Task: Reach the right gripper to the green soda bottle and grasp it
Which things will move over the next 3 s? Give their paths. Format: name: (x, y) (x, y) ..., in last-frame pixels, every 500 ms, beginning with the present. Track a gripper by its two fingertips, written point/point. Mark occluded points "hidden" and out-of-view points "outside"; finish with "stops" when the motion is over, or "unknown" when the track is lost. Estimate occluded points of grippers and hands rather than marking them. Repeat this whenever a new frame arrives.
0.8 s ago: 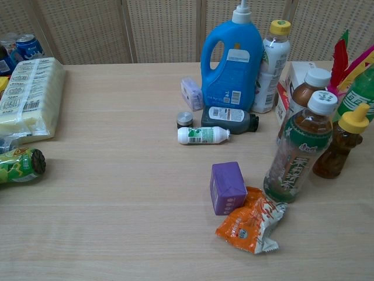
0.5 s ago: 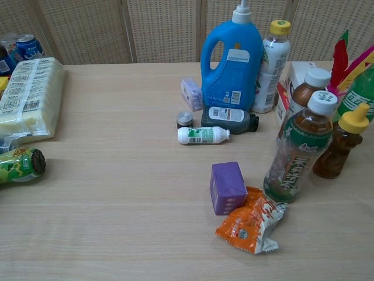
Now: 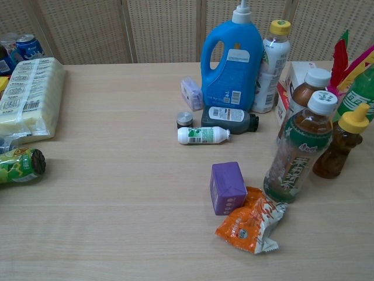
green soda bottle: (359, 97) (359, 97) (359, 97) (359, 96) (360, 87) (367, 84) (371, 47)
right gripper: outside outside (364, 94)/(365, 63) (364, 103)/(357, 70) (372, 95)/(362, 66) outside outside

